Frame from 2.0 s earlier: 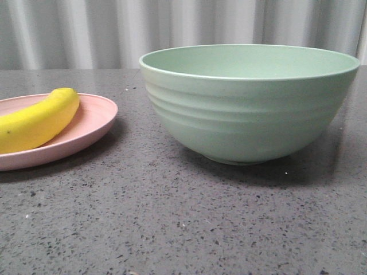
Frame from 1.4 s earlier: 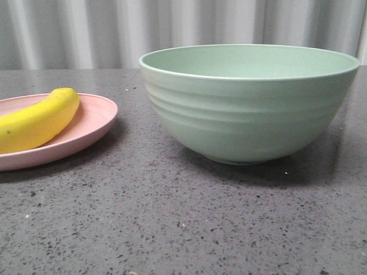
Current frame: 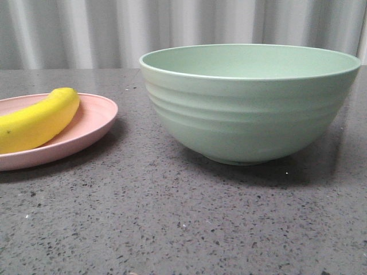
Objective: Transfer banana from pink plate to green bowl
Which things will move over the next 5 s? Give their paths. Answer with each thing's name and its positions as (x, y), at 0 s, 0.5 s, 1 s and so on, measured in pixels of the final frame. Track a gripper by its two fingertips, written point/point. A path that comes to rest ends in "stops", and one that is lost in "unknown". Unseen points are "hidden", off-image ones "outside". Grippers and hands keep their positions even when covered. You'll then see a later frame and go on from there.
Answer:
yellow banana: (33, 123) (33, 123) (33, 123) (33, 123) (33, 123) (33, 123) (33, 123) (33, 123) (33, 123) (26, 122) (46, 65)
left black gripper: outside outside outside outside outside outside outside (28, 100)/(8, 98) (49, 135)/(24, 120) (43, 134)/(20, 120) (86, 70)/(57, 58)

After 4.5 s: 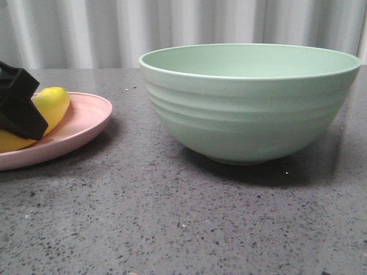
yellow banana: (26, 122) (46, 64) (62, 52) (78, 41) (95, 29) (89, 20) (86, 17) (183, 21) (261, 56) (261, 69) (246, 83)
left black gripper: (43, 134)/(20, 120) (86, 70)/(57, 57) (114, 54)/(84, 41) (143, 38)/(111, 25) (171, 22)/(138, 9) (171, 10)/(140, 2) (171, 5)/(142, 0) outside outside outside outside
right black gripper: outside outside outside outside outside (196, 5)/(307, 6) (189, 0)/(306, 7) outside outside (232, 14)/(295, 18) outside

